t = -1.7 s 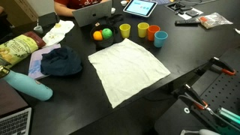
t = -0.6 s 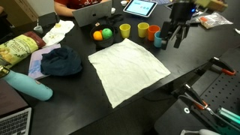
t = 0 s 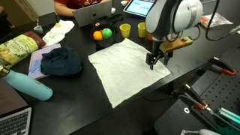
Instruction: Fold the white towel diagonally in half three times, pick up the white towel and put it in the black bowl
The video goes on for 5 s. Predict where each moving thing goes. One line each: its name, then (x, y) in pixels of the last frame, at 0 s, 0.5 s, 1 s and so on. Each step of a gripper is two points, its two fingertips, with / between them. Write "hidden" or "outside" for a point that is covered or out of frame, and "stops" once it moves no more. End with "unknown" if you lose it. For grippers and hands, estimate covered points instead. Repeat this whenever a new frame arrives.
white towel: (127, 70) (127, 70) (127, 69) (140, 66) (138, 62) (130, 62) (125, 63) stops
gripper: (165, 65)/(152, 69) (163, 65)/(153, 68) (158, 65)/(156, 66) (171, 58)/(169, 58) (158, 39)/(157, 40) (129, 38)/(128, 40) (113, 47)/(112, 48) (107, 53)/(103, 58) (120, 48)/(112, 57) (133, 57)/(126, 66) (141, 64)/(133, 72)

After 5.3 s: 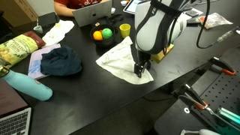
white towel: (123, 63) (123, 63) (125, 62) (122, 59) (120, 56) stops
gripper: (148, 68)/(140, 77) (146, 72)/(142, 77) (148, 73)/(147, 74) (148, 53)/(147, 54) (127, 35)/(126, 36) (120, 40)/(119, 41) (125, 42)/(122, 47) (125, 44)/(120, 55) (118, 54)/(117, 66) (104, 53)/(108, 65) (103, 55)/(108, 66)

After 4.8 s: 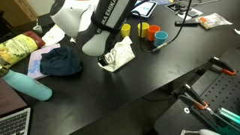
white towel: (118, 56) (118, 56) (120, 54) (122, 52) (123, 50) (130, 48) (132, 48) (133, 48) (135, 48) stops
gripper: (103, 53)/(107, 64) (104, 59)/(109, 69) (106, 60)/(109, 67) (110, 61)/(111, 63) (116, 52)/(116, 53) (128, 41)/(127, 42) (131, 44)/(131, 46) (135, 38)/(131, 44) (137, 37)/(129, 47) (135, 41)/(127, 50) (135, 47)/(129, 54)

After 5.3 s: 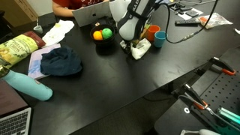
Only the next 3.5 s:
white towel: (136, 48) (136, 43) (119, 25) (106, 20) (101, 22) (100, 26) (101, 29) (102, 29)
gripper: (134, 49)/(131, 53) (135, 43)/(134, 45) (120, 19)/(119, 22) (105, 16)/(104, 19) (101, 20)/(100, 23) (99, 23)/(98, 26) (100, 22)/(99, 30) (98, 20)/(97, 32)

